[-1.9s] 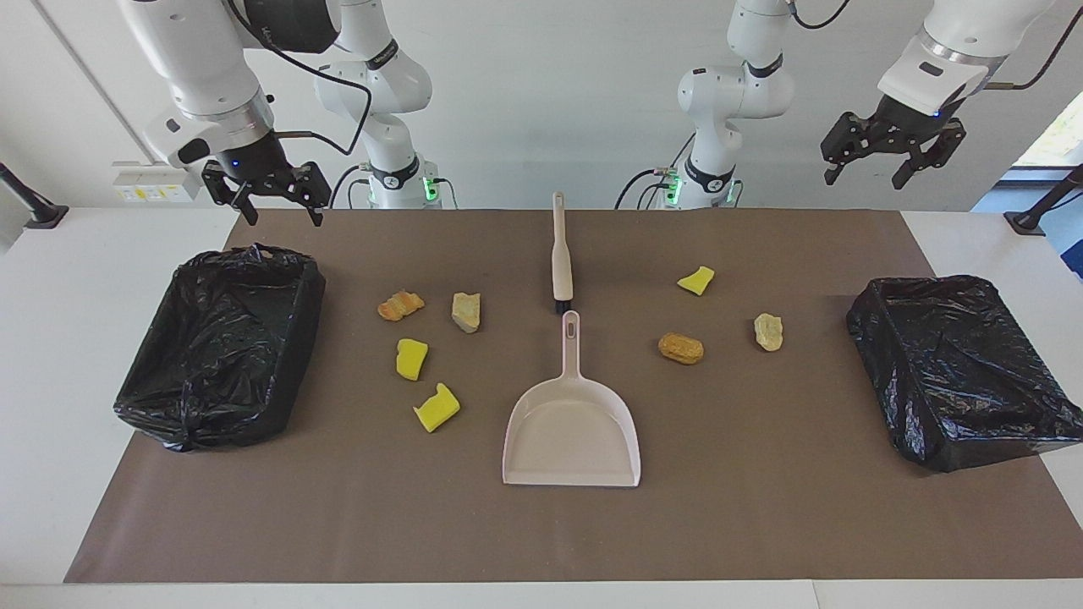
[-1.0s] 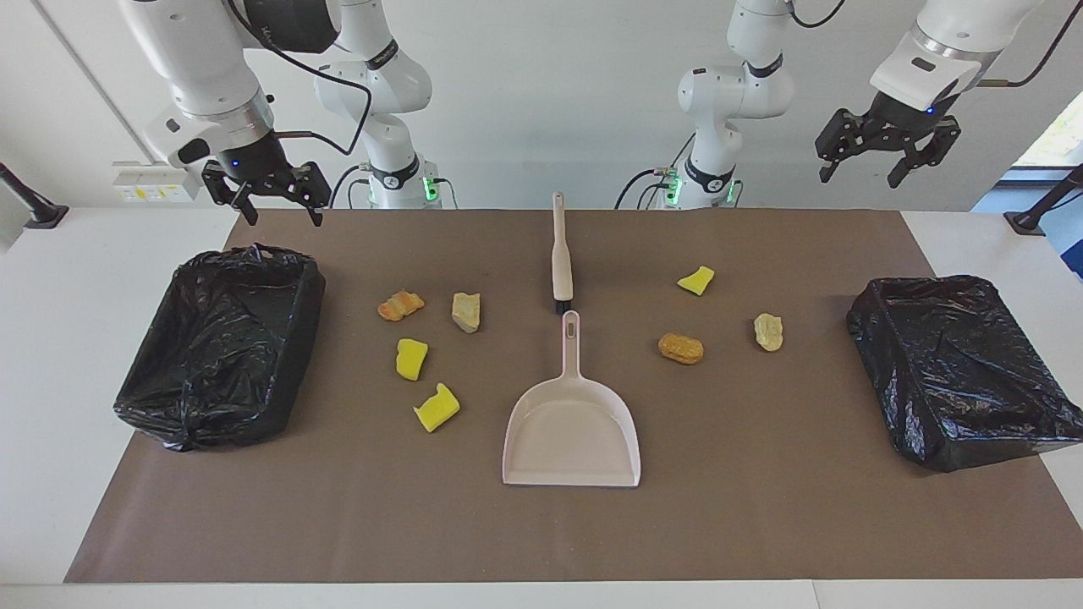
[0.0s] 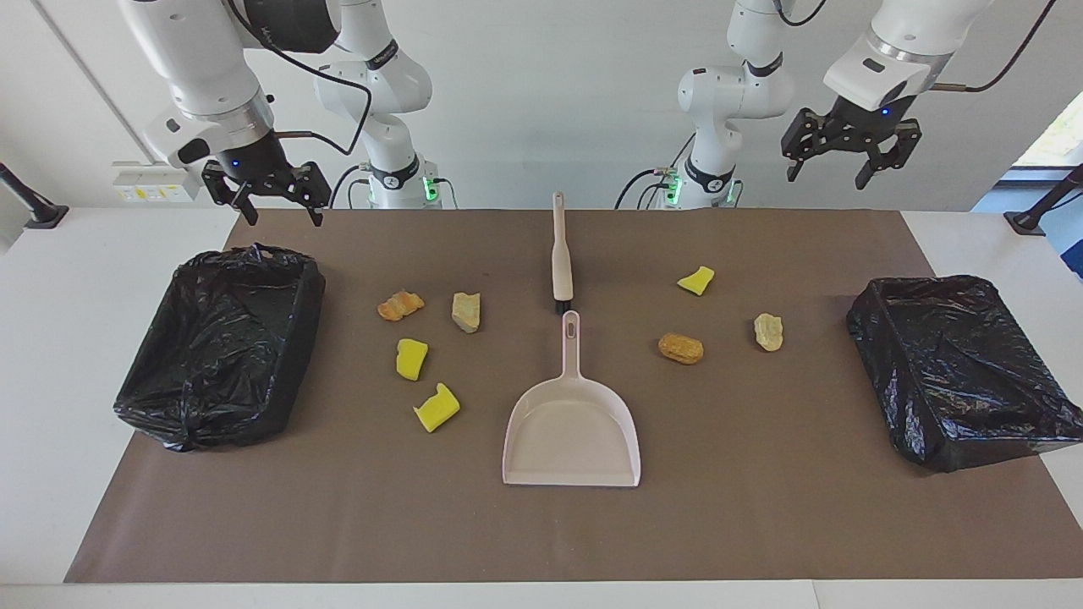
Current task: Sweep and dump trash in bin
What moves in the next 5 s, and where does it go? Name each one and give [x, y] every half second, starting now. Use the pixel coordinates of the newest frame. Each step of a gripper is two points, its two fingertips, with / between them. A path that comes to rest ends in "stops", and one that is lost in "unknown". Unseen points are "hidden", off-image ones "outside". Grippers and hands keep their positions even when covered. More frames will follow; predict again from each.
pink dustpan: [572, 423] [572, 423] [572, 423] [572, 423] [572, 423] [572, 423] [572, 423] [572, 423] [568, 424] [561, 410] [552, 350]
beige hand brush: [562, 259] [562, 259] [562, 259] [562, 259] [562, 259] [580, 260] [675, 269] [781, 294] [806, 312] [795, 312] [753, 306]
pale pastry piece: [768, 332] [768, 332] [768, 332] [768, 332] [768, 332] [768, 332] [768, 332] [768, 332] [768, 332] [762, 333] [734, 337]
robot's left gripper: [736, 180]/[796, 187] [622, 198]/[671, 204] [569, 213]/[612, 218] [542, 222]/[582, 227] [551, 224]/[576, 227] [571, 226]/[582, 227] [656, 221]/[669, 221] [753, 249]/[766, 248] [789, 274]/[801, 273] [759, 276]/[771, 273] [716, 273]/[727, 270]
robot's right gripper: [259, 220]/[318, 221] [264, 222]/[324, 221] [320, 260]/[378, 258] [391, 302]/[445, 300] [480, 328]/[531, 331] [544, 353]/[592, 355] [549, 352]/[596, 354] [549, 348]/[591, 349] [558, 353]/[574, 353] [519, 329]/[535, 323] [475, 302]/[484, 288]

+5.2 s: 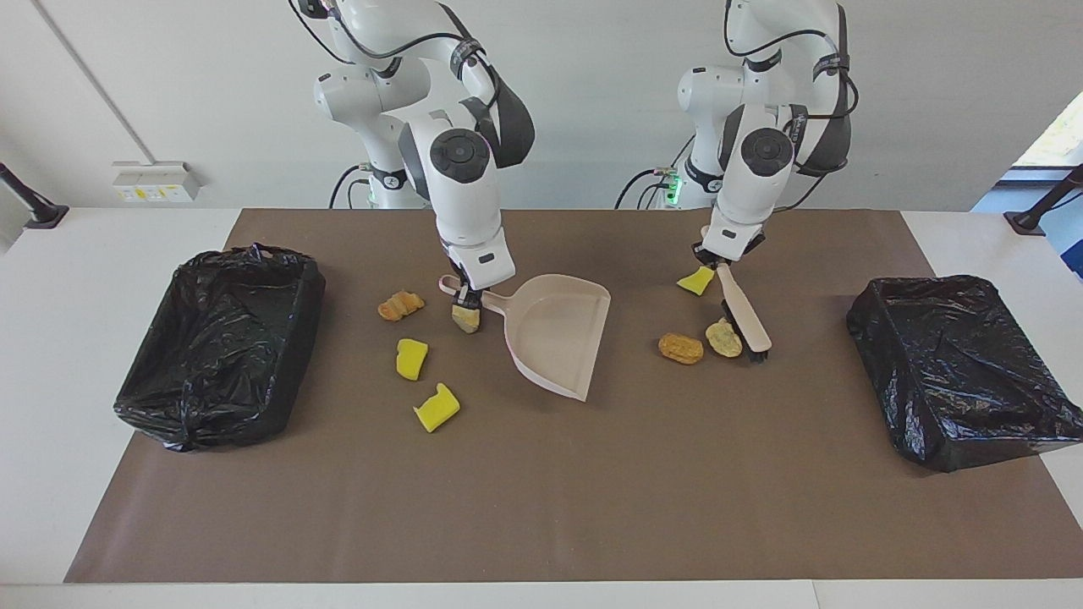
pink dustpan: [548, 330] [557, 316] [574, 325] stops
beige hand brush: [739, 304] [756, 267] [717, 254] [688, 288] [648, 294] [613, 299] [658, 298] [749, 340] [738, 358] [695, 357] [598, 310]
yellow sponge piece: [696, 281] [696, 281] [695, 281] [662, 306] [624, 305] [587, 305] [589, 306] [589, 306] [589, 306] [588, 306] [578, 301]
brown oval bread roll: [680, 348] [680, 348] [680, 348] [679, 349] [643, 359] [608, 369] [613, 369] [613, 369] [613, 369] [609, 367] [565, 348]
pale pastry piece: [724, 338] [729, 337] [729, 337] [724, 350] [718, 355] [712, 360] [712, 360] [712, 360] [697, 360] [668, 356] [583, 324]
robot's left gripper: [715, 261]/[726, 257] [710, 225]/[719, 218] [677, 229]/[685, 222] [648, 262]/[657, 255] [621, 266]/[632, 264] [596, 255]/[608, 255] [641, 251]/[653, 251] [738, 295]/[751, 296] [725, 321]/[738, 323] [658, 301]/[670, 303] [596, 268]/[607, 270]
robot's right gripper: [475, 307]/[481, 293] [491, 299]/[496, 286] [507, 305]/[513, 292] stops

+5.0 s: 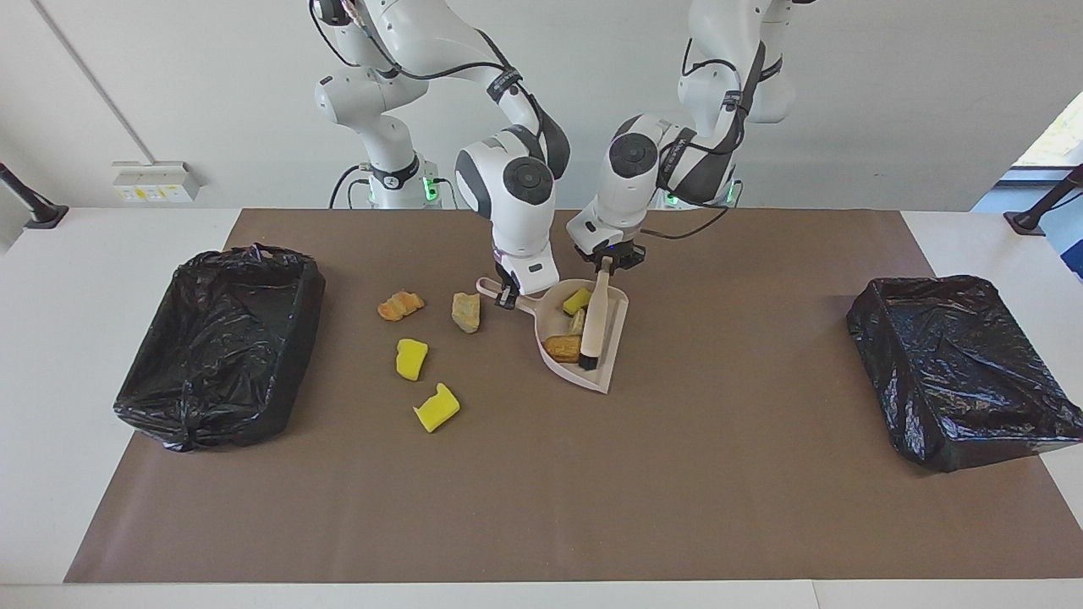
pink dustpan: [575, 328] [575, 328] [563, 335] [516, 335] [420, 337] [296, 309] [170, 299] [189, 310] [187, 311] [183, 311] [186, 292]
beige hand brush: [596, 313] [618, 284] [633, 262] [619, 238] [584, 225] [578, 228] stops
yellow sponge piece: [577, 301] [590, 303] [582, 308] [538, 306] [451, 306] [333, 277] [217, 272] [236, 291] [247, 303] [257, 314] [248, 323]
brown oval bread roll: [565, 348] [565, 349] [551, 354] [499, 354] [395, 358] [271, 332] [151, 319] [246, 355] [255, 360] stops
pale pastry piece: [582, 323] [587, 330] [576, 335] [530, 335] [436, 339] [315, 311] [198, 302] [269, 332] [276, 337] stops
robot's left gripper: [597, 270]/[609, 273] [614, 239]/[627, 241] [623, 218]/[635, 218] [598, 190]/[609, 190] [568, 191]/[579, 191] [562, 197]/[572, 196] [556, 199]/[576, 199] [556, 211]/[597, 213] [632, 211]/[681, 214] [733, 193]/[790, 196] [792, 190]/[854, 196]
robot's right gripper: [509, 306]/[514, 294] [509, 306]/[514, 294] [498, 309]/[504, 297] [434, 300]/[443, 287] [306, 293]/[319, 279] [157, 262]/[170, 247] [55, 255]/[70, 241] [97, 279]/[107, 263] [88, 276]/[97, 259] [101, 264]/[112, 248] [114, 219]/[129, 205]

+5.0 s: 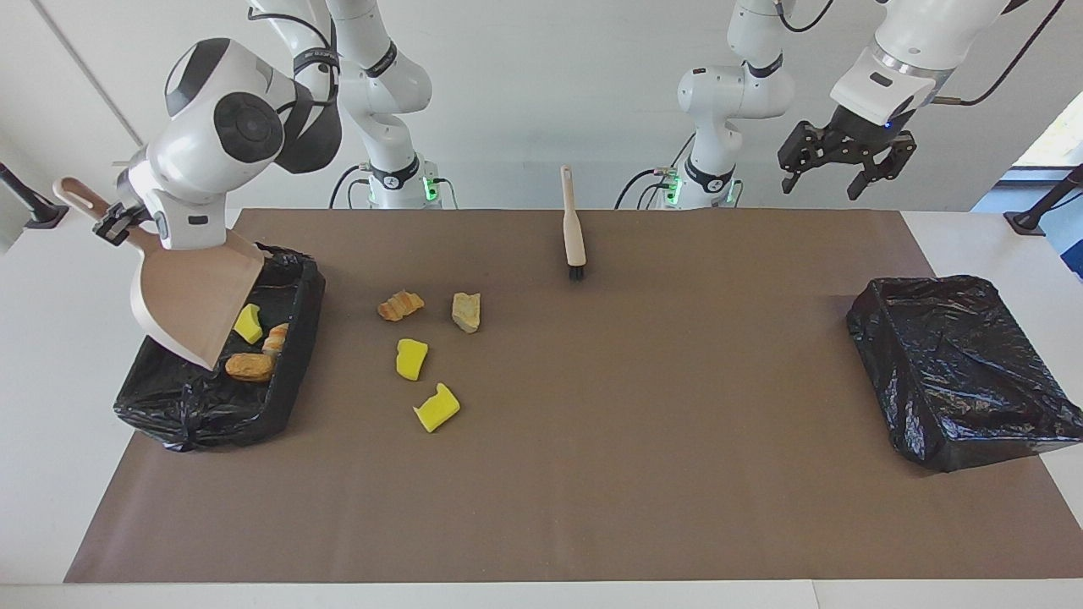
pink dustpan: [186, 291] [312, 315] [438, 348] [541, 393] [587, 410] [594, 418] [594, 418] [594, 418] [594, 418] [602, 419] [615, 410]
robot's left gripper: [792, 189]/[854, 195] [798, 187]/[861, 193] [803, 188]/[866, 192] [803, 188]/[866, 192] [801, 188]/[864, 192] [781, 204]/[844, 210] [704, 280]/[762, 285] [602, 331]/[652, 332] [577, 349]/[624, 347] [583, 353]/[609, 352] [596, 347]/[613, 347]
robot's right gripper: [118, 216]/[135, 202] [264, 230]/[285, 225] [425, 266]/[444, 265] [539, 316]/[556, 316] [582, 345]/[598, 345] [568, 329]/[605, 328] [552, 264]/[597, 260] [553, 207]/[592, 201] [547, 191]/[585, 186] [556, 193]/[580, 189] [560, 196]/[571, 195]

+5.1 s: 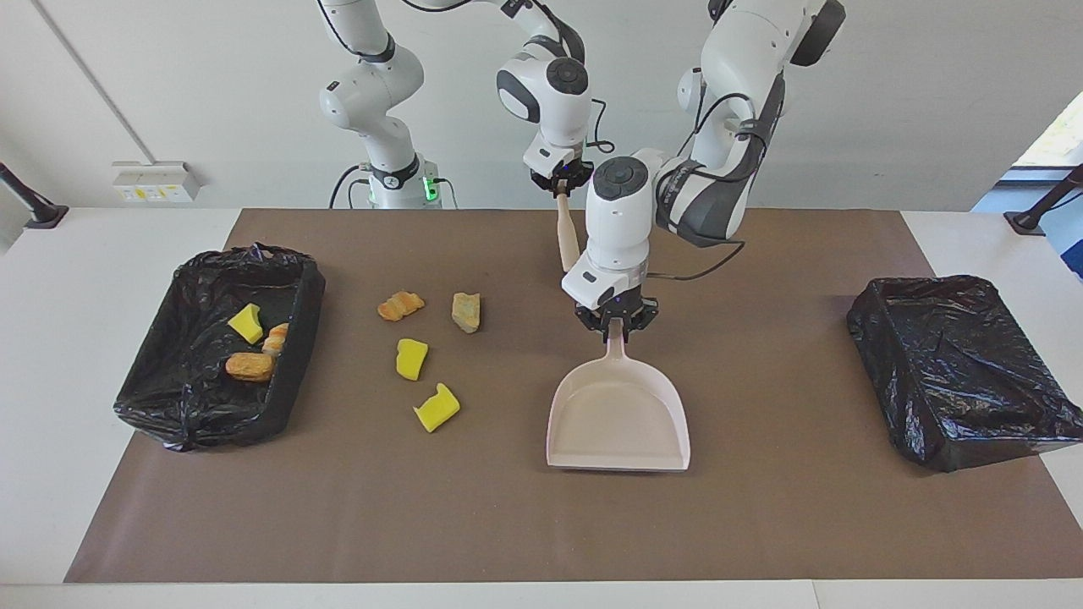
pink dustpan: [618, 408] [626, 370] [608, 358] [554, 314] [544, 306] [542, 302] [543, 299] [544, 300] [550, 300] stops
beige hand brush: [567, 233] [495, 223] [449, 238] [362, 278] [374, 294] [412, 302] [483, 297] [493, 291] [436, 279] [468, 274] [520, 272]
small golden croissant: [401, 306] [401, 306] [401, 306] [401, 306] [405, 304] [431, 298] [474, 290] [476, 294] [476, 294] [507, 296] [546, 298]
pale pastry piece: [465, 311] [465, 311] [465, 311] [465, 311] [465, 311] [473, 312] [510, 310] [555, 304] [562, 301] [566, 297] [570, 293]
yellow sponge piece: [411, 359] [411, 359] [411, 359] [411, 359] [411, 359] [427, 362] [465, 369] [476, 369] stops
robot's left gripper: [605, 341]/[623, 341] [648, 302]/[664, 307] [640, 290]/[649, 302] [602, 277]/[608, 289] [592, 273]/[597, 284] [595, 272]/[599, 283] [596, 271]/[601, 282] [597, 272]/[602, 283] [602, 268]/[608, 279] [602, 253]/[608, 263] [602, 256]/[608, 267]
robot's right gripper: [557, 196]/[568, 195] [491, 181]/[503, 181] [387, 207]/[400, 209] [361, 227]/[374, 229] [375, 254]/[388, 255] [440, 255]/[452, 254] [509, 248]/[521, 246] [480, 243]/[493, 240] [405, 228]/[418, 226] [452, 230]/[463, 227] [507, 228]/[517, 225]

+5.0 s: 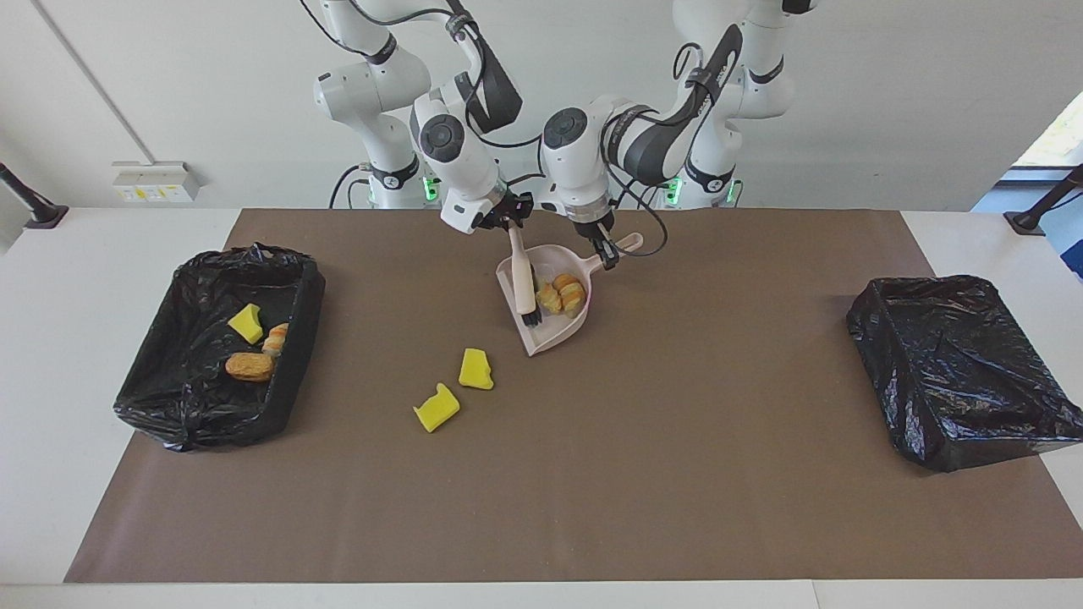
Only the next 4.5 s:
pink dustpan: [552, 293] [554, 303] [560, 325] [558, 327] [558, 333] [558, 331] [561, 332] [566, 334] [566, 331] [568, 324]
beige hand brush: [523, 272] [487, 276] [406, 286] [390, 312] [404, 406] [486, 352] [516, 321] [509, 318] [491, 316] [473, 302]
small golden croissant: [548, 298] [544, 305] [533, 321] [531, 322] [533, 333] [542, 321] [559, 314] [566, 320] [566, 318] [570, 312]
pale pastry piece: [570, 293] [573, 303] [579, 325] [577, 327] [577, 333] [577, 332] [579, 337] stops
yellow sponge piece: [476, 369] [476, 369] [476, 369] [476, 369] [477, 367] [514, 321] [535, 308] [542, 310] [540, 307] [541, 300]
yellow sponge piece: [437, 408] [437, 408] [437, 408] [437, 408] [439, 405] [509, 346] [538, 327] [537, 328] [528, 326] [525, 320]
robot's left gripper: [602, 257]/[608, 268] [610, 278]/[618, 289] [611, 285]/[620, 296] [609, 290]/[618, 300] [607, 287]/[616, 297] [608, 287]/[617, 297] [608, 292]/[616, 303] [624, 307]/[630, 320] stops
robot's right gripper: [508, 228]/[518, 225] [489, 219]/[501, 215] [377, 244]/[390, 240] [341, 334]/[355, 329] [388, 354]/[400, 349] [464, 302]/[475, 297] [507, 270]/[518, 266] [484, 277]/[496, 273] [456, 268]/[468, 264] [444, 252]/[456, 248]

